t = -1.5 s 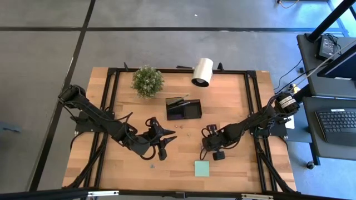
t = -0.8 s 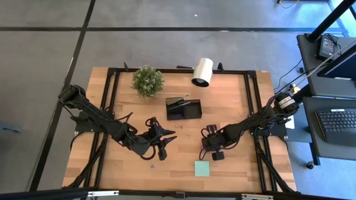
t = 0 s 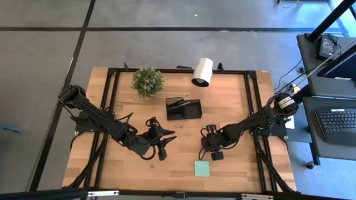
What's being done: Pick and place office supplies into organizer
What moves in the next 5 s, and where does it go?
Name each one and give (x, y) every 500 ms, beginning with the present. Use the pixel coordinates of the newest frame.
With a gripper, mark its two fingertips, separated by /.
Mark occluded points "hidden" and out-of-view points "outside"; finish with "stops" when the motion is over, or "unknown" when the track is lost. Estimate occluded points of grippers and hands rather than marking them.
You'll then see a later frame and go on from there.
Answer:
purple-handled scissors: hidden hidden hidden (202, 137) (196, 112) (197, 117) (198, 117) (188, 116) (179, 115) (177, 113) (176, 112)
robot's left gripper: (175, 133)/(176, 136) (175, 133)/(176, 136) (175, 133)/(176, 136) (172, 129)/(174, 132) (178, 122)/(179, 126) (184, 117)/(183, 121) (189, 114)/(186, 118) (184, 118)/(181, 121) (182, 120)/(178, 124) (181, 120)/(177, 123) (179, 120)/(178, 121)
robot's right gripper: (209, 147)/(208, 142) (209, 145)/(208, 142) (208, 145)/(207, 142) (202, 134)/(201, 131) (195, 112)/(195, 108) (198, 120)/(196, 116) (199, 119)/(197, 115) (187, 118)/(185, 114) (179, 115)/(178, 112) (177, 111)/(176, 108) (177, 112)/(176, 108)

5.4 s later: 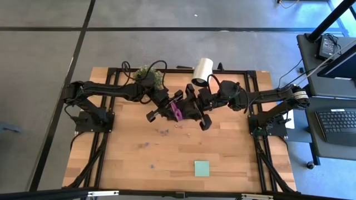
purple-handled scissors: (176, 112) (176, 112) (185, 98) (185, 95) (185, 92) (184, 92) (185, 95) (186, 97) (185, 98) stops
robot's left gripper: (179, 120)/(178, 121) (179, 120)/(178, 121) (187, 103)/(186, 105) (185, 95)/(185, 96) (183, 94)/(183, 96) (183, 95)/(183, 96) (184, 99)/(184, 100) stops
robot's right gripper: (178, 113)/(175, 107) (186, 115)/(182, 102) (193, 108)/(194, 97) (198, 107)/(201, 97) (201, 108)/(205, 99) stops

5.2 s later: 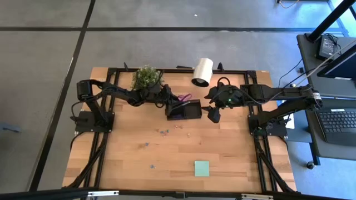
robot's left gripper: (182, 100)/(182, 102) (179, 102)/(180, 105) (175, 100)/(176, 105) (168, 101)/(169, 107) (172, 106)/(172, 112) (173, 128)/(171, 134) (188, 145)/(188, 149) (193, 159)/(193, 163) (196, 170)/(196, 170) (199, 171)/(199, 171) (200, 173)/(200, 173)
robot's right gripper: (202, 108)/(205, 98) (202, 108)/(205, 98) (202, 108)/(205, 98) (202, 108)/(205, 98) (202, 108)/(204, 98) (204, 111)/(206, 101) (204, 122)/(206, 113) (208, 132)/(209, 123) (209, 134)/(212, 126) (212, 140)/(215, 133) (206, 142)/(209, 135)

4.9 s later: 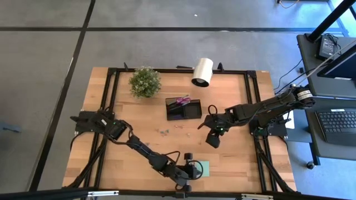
robot's left gripper: (201, 173)/(201, 173) (197, 171)/(197, 171) (197, 169)/(197, 169) (197, 168)/(197, 168) (197, 168)/(197, 168) (197, 168)/(197, 168) (197, 166)/(197, 166) (197, 166)/(197, 166) (196, 167)/(196, 167) (195, 171)/(195, 172) (197, 168)/(197, 168)
robot's right gripper: (206, 142)/(209, 135) (206, 142)/(210, 135) (211, 151)/(213, 144) (208, 154)/(211, 147) (204, 161)/(206, 153) (203, 168)/(204, 160) (205, 173)/(206, 166) (203, 172)/(205, 165) (202, 172)/(205, 166) (202, 172)/(205, 166) (202, 175)/(204, 169)

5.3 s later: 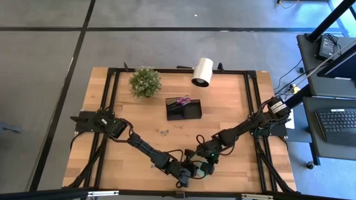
robot's left gripper: (197, 167)/(197, 167) (198, 162)/(198, 162) (197, 164)/(197, 164) (197, 163)/(197, 163) (197, 167)/(197, 167) (200, 170)/(200, 170) (197, 170)/(197, 170) (200, 164)/(200, 164) (196, 175)/(196, 175) (193, 170)/(193, 170) (197, 166)/(197, 166)
robot's right gripper: (206, 175)/(209, 169) (205, 176)/(208, 169) (202, 173)/(206, 167) (201, 172)/(205, 166) stops

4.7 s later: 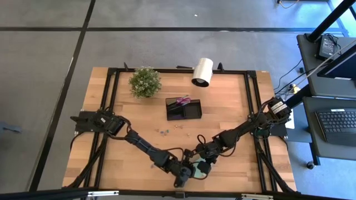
green sticky note pad: (199, 167) (199, 166) (199, 166) (198, 165) (196, 163) (194, 161) (195, 150) (196, 123) (195, 112) (191, 109) (191, 110)
robot's left gripper: (194, 168)/(194, 168) (198, 164)/(197, 164) (198, 161)/(198, 161) (199, 158)/(199, 158) (197, 156)/(197, 156) (194, 152)/(194, 152) (191, 156)/(191, 156) (185, 160)/(185, 160) (177, 154)/(177, 154) (173, 150)/(173, 150) (172, 146)/(172, 146)
robot's right gripper: (202, 171)/(205, 165) (200, 170)/(204, 164) (200, 168)/(203, 164) (201, 167)/(203, 164) (201, 164)/(202, 164) (201, 166)/(201, 166) (203, 152)/(203, 152) (202, 124)/(202, 124) (199, 112)/(199, 111) (195, 106)/(195, 106) (198, 110)/(198, 110)

